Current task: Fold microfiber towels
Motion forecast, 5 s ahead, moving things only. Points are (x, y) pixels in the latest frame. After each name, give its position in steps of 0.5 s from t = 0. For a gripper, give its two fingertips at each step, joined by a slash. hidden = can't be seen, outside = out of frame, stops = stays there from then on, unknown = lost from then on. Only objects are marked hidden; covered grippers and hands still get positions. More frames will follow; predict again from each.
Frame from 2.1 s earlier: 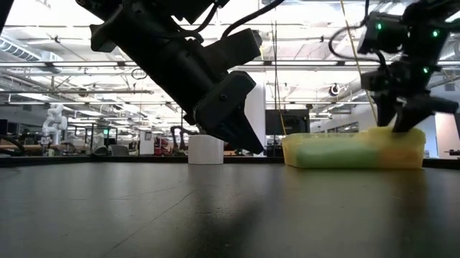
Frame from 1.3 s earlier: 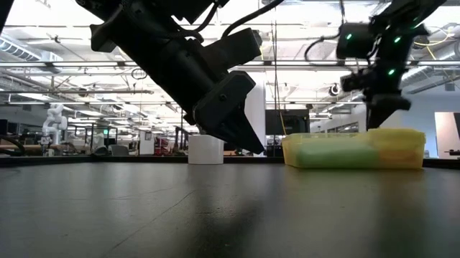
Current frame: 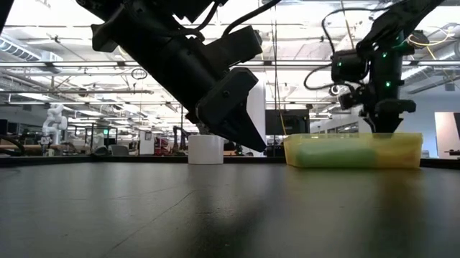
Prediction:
yellow microfiber towel: (388, 145) (398, 143) (398, 143) (399, 143) (400, 143) (393, 143) (385, 143) (382, 144) stops
green microfiber towel: (336, 155) (345, 155) (345, 155) (347, 155) (349, 155) (343, 155) (337, 155) stops
orange microfiber towel: (392, 159) (402, 158) (403, 158) (404, 158) (405, 158) (397, 158) (388, 158) (385, 158) stops
left gripper: (264, 150)/(260, 150) (265, 150)/(261, 150) (265, 150)/(261, 150) (265, 150)/(261, 150) (266, 150)/(262, 150) (266, 150)/(262, 151) (266, 150)/(262, 151) (221, 109)/(217, 109) (160, 63)/(145, 71) (116, 50)/(85, 66) (105, 67)/(79, 80)
right gripper: (384, 148)/(379, 145) (381, 135)/(379, 133) (381, 148)/(378, 145) (372, 141)/(370, 138) (363, 120)/(362, 117) (365, 134)/(364, 131) (367, 149)/(366, 145) (352, 128)/(353, 125) (348, 95)/(355, 106) (363, 68)/(374, 102) (371, 69)/(379, 102)

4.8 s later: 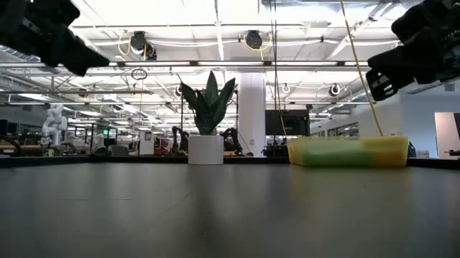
left gripper: (109, 63)/(82, 75) (98, 74)/(75, 88) (105, 63)/(83, 87) (107, 58)/(86, 85) stops
right gripper: (369, 61)/(376, 100) (374, 80)/(385, 105) (380, 57)/(386, 96) (375, 60)/(384, 95) (374, 58)/(383, 92) (371, 55)/(380, 89) (367, 52)/(377, 87) (365, 53)/(377, 86) (356, 69)/(377, 95) (354, 68)/(378, 94) (355, 63)/(379, 91)

